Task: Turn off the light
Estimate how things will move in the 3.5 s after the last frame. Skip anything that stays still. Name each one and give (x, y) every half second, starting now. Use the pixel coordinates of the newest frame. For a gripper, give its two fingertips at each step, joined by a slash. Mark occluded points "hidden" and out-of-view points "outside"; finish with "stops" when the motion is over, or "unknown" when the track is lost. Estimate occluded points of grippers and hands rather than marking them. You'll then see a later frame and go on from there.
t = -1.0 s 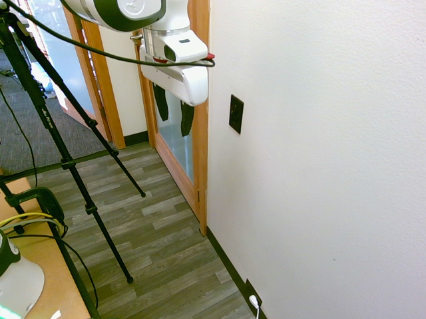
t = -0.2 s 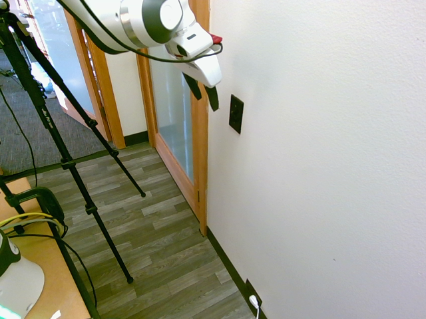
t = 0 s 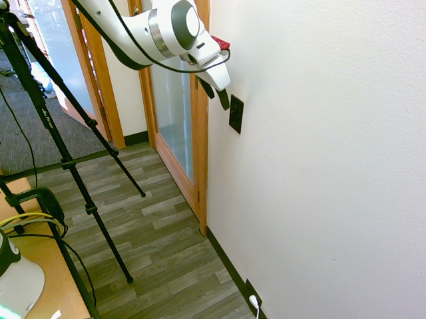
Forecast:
gripper: (226, 107)/(213, 97) (234, 112)/(222, 102) (240, 111)/(229, 100) (236, 110)/(230, 104) (234, 109)/(234, 108) (232, 113)/(232, 113) (221, 105)/(221, 105) (195, 119)/(195, 119)

